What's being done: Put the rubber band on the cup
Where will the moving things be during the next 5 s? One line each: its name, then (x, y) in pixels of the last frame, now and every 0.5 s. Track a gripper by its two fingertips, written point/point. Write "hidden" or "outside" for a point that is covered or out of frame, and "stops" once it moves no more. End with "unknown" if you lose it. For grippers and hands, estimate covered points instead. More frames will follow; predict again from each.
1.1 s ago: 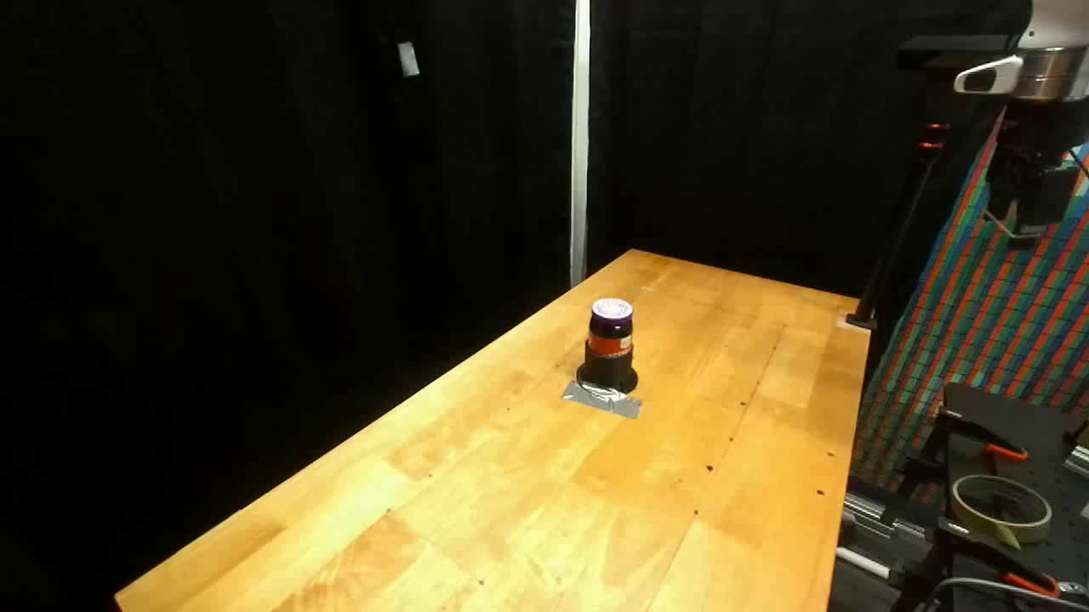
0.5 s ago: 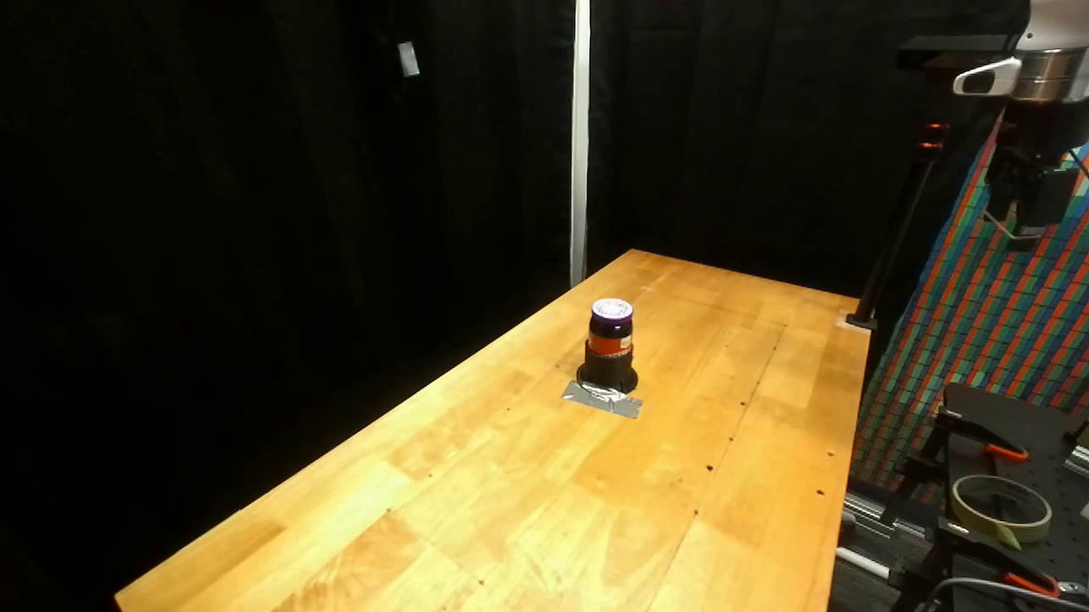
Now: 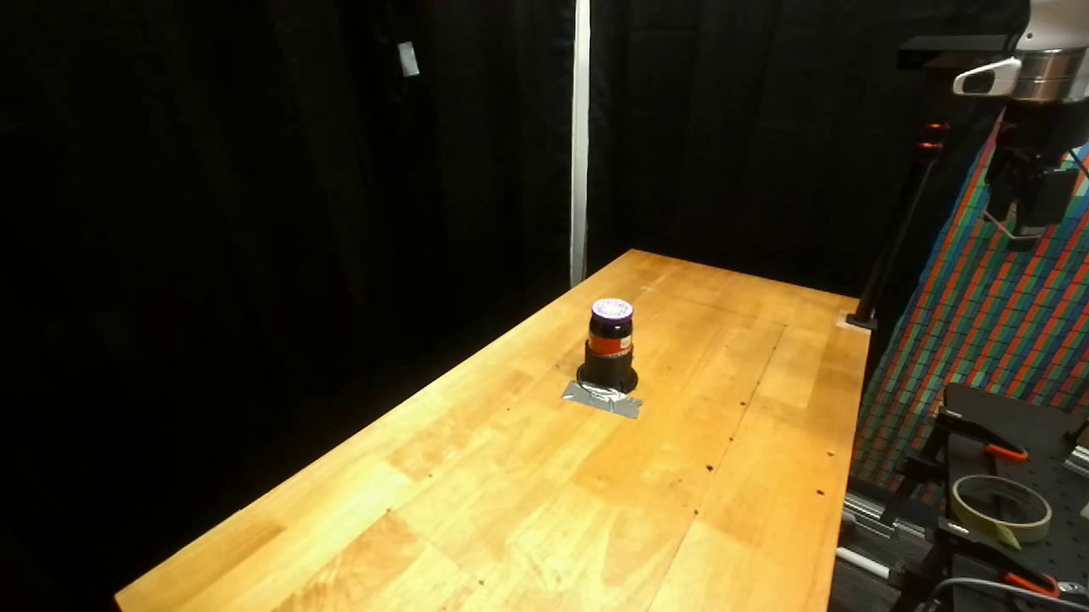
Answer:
beige rubber band: (1012, 228) (971, 243) (898, 253) (788, 260) (703, 272) (629, 283) (607, 293) (602, 300) (606, 313) (614, 315) (620, 319)
gripper: (993, 219)/(1017, 248) (982, 216)/(990, 245) (907, 235)/(900, 269) (777, 242)/(765, 275) (684, 257)/(664, 285) (641, 272)/(615, 297) (618, 282)/(588, 305) (612, 289)/(582, 313) (618, 306)/(587, 330) (631, 310)/(601, 335) (649, 314)/(620, 343)

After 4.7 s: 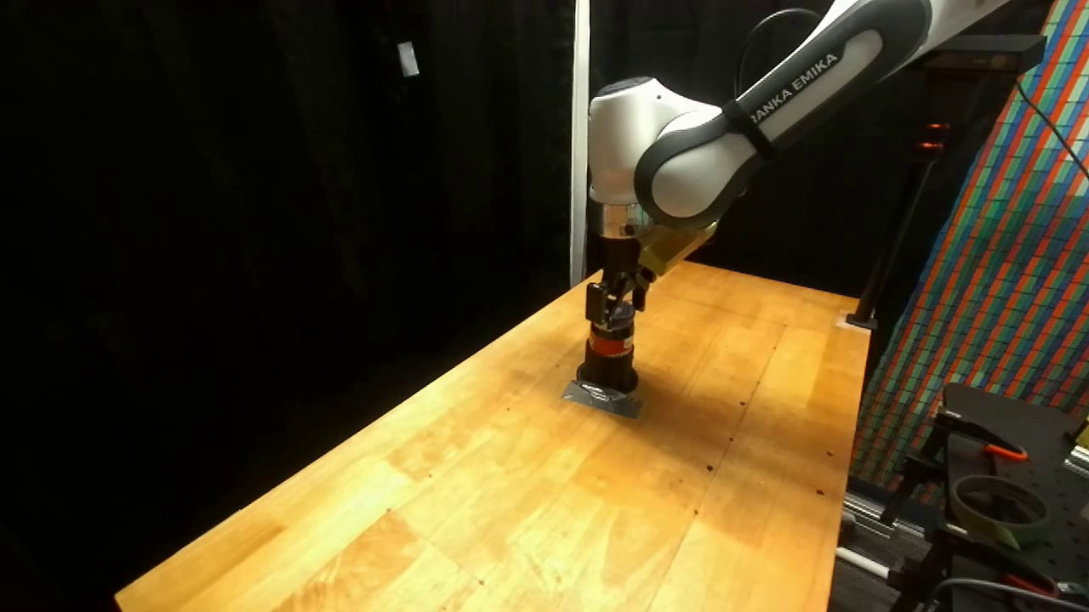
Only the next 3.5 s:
gripper: (638, 309)/(607, 336) (656, 315)/(628, 345) (658, 330)/(643, 347) (673, 335)/(671, 337) (664, 326)/(661, 329) (666, 335)/(664, 337) (672, 316)/(670, 318) (676, 322)/(674, 323)

